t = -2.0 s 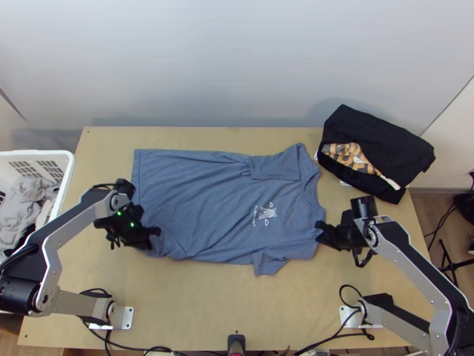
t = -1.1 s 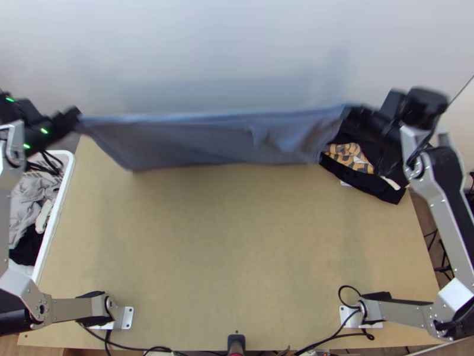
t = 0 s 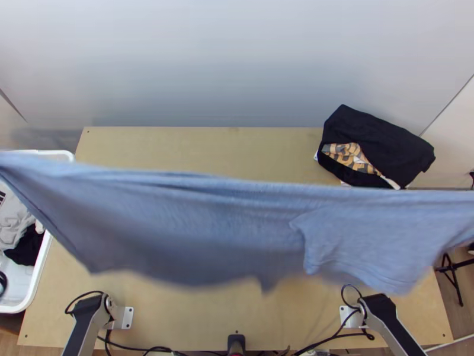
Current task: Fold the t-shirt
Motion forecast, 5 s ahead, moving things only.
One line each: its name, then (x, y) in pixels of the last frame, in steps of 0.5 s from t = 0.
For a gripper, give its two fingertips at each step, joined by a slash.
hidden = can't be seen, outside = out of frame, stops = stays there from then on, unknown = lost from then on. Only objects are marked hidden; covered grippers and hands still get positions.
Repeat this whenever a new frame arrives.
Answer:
blue t-shirt: (233, 226) (231, 230) (228, 235) (226, 239) (224, 230) (221, 222) (221, 224) (221, 228) (221, 230) stops
robot's left gripper: outside (99, 193)/(99, 193) (125, 186)/(125, 186) (128, 172)/(128, 172) (126, 163)/(126, 163) (126, 161)/(126, 161) (126, 157)/(126, 157) (125, 164)/(125, 164) (128, 184)/(128, 184) (116, 204)/(132, 197) (104, 210)/(126, 204)
robot's right gripper: outside (359, 179)/(359, 179) (328, 171)/(328, 171) (321, 159)/(321, 159) (318, 153)/(318, 153) (320, 147)/(320, 147) (314, 164)/(314, 164) (315, 177)/(315, 177) (317, 198)/(317, 198) (309, 210)/(329, 217) (310, 222)/(335, 231)

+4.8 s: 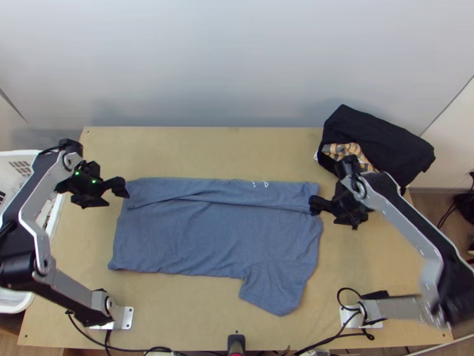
blue t-shirt: (221, 233) (221, 233) (221, 233) (221, 233) (221, 233) (221, 233) (221, 233) (221, 232) (222, 232) (223, 229) (222, 220)
robot's left gripper: (107, 206)/(128, 198) (100, 217)/(124, 215) (97, 222)/(122, 222) (96, 226)/(120, 227) (94, 242)/(117, 246) (100, 262)/(119, 271) (98, 263)/(114, 276) (104, 261)/(120, 273) (120, 269)/(120, 269) (110, 256)/(110, 256) (106, 240)/(106, 240)
robot's right gripper: (310, 214)/(335, 222) (309, 253)/(333, 262) (309, 277)/(320, 280) (299, 281)/(311, 283) (296, 283)/(304, 284) (298, 282)/(299, 282) (298, 282)/(298, 282) (298, 282)/(298, 282) (299, 278)/(299, 278) (307, 264)/(307, 264) (305, 239)/(305, 239)

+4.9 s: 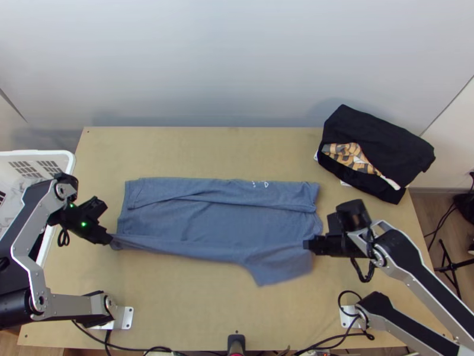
blue t-shirt: (222, 222) (222, 214) (221, 206) (221, 200) (221, 200) (221, 200) (222, 200) (218, 200) (180, 198) (192, 198) (205, 197)
robot's left gripper: (107, 243)/(107, 243) (106, 217)/(106, 217) (115, 187)/(115, 187) (116, 177)/(125, 177) (102, 179)/(119, 173) (111, 200)/(126, 194) (126, 201)/(141, 196) (156, 197)/(157, 196) (94, 193)/(95, 192) (142, 175)/(143, 175) (206, 180)/(207, 180)
robot's right gripper: (305, 245)/(306, 245) (306, 219)/(306, 219) (309, 192)/(310, 192) (309, 175)/(318, 178) (334, 157)/(358, 169) (341, 165)/(358, 183) (341, 160)/(350, 182) (342, 163)/(349, 186) (341, 172)/(349, 194) stops

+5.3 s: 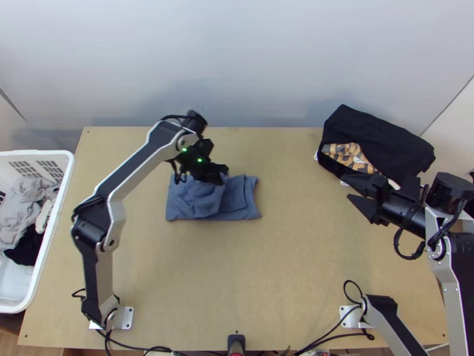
blue t-shirt: (212, 197) (213, 197) (214, 197) (214, 197) (214, 197) (216, 197) (222, 197) stops
robot's left gripper: (218, 185)/(221, 186) (236, 140)/(255, 138) (172, 150)/(192, 151) (136, 148)/(158, 149) (125, 149)/(147, 149) (125, 150)/(147, 150) (128, 153)/(150, 153) stops
robot's right gripper: (340, 175)/(347, 196) (318, 186)/(329, 205) (284, 189)/(306, 198) (237, 186)/(264, 176) (218, 204)/(240, 189) (233, 202)/(252, 187) (247, 188)/(271, 177) (237, 192)/(262, 194) (242, 182)/(265, 187) (266, 177)/(291, 179) (251, 179)/(272, 188)

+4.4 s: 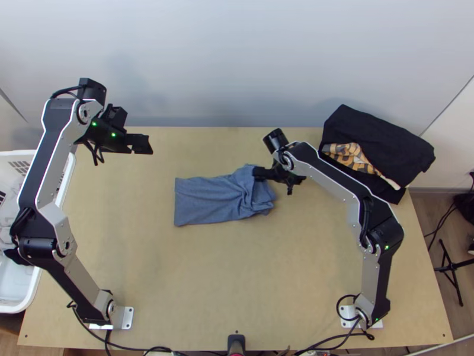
blue t-shirt: (224, 197) (224, 197) (224, 197) (220, 198) (217, 198) (215, 198) (218, 198) (220, 197) (220, 197) (220, 197) (248, 169)
robot's left gripper: (130, 153)/(152, 154) (130, 152)/(153, 153) (129, 150)/(153, 152) (126, 148)/(150, 150) (124, 148)/(148, 151) (114, 149)/(139, 151) (117, 150)/(141, 152) (109, 149)/(133, 152) (109, 146)/(133, 149) (112, 142)/(136, 146) (109, 141)/(134, 145)
robot's right gripper: (261, 179)/(286, 181) (256, 175)/(278, 185) (243, 181)/(266, 187) (247, 187)/(269, 192) (221, 192)/(238, 203) (225, 188)/(243, 197) (253, 194)/(273, 200) (251, 183)/(272, 188) (237, 185)/(259, 188) (239, 193)/(261, 195) (224, 199)/(237, 204)

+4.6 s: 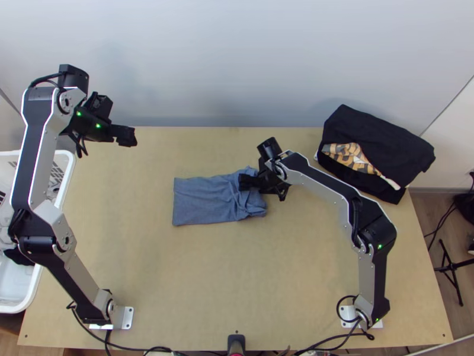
blue t-shirt: (220, 197) (256, 162) (291, 127) (330, 102) (367, 98) (376, 113) (385, 129) (389, 132) (388, 132) (386, 131) (382, 136)
robot's right gripper: (236, 195)/(258, 198) (228, 199)/(233, 201) (257, 145)/(258, 147) (349, 74)/(349, 77) (378, 84)/(378, 87) (393, 101)/(394, 103) (408, 113)/(423, 129) (439, 128)/(466, 143) (385, 113)/(414, 120) (381, 129)/(406, 137) (372, 151)/(399, 155)

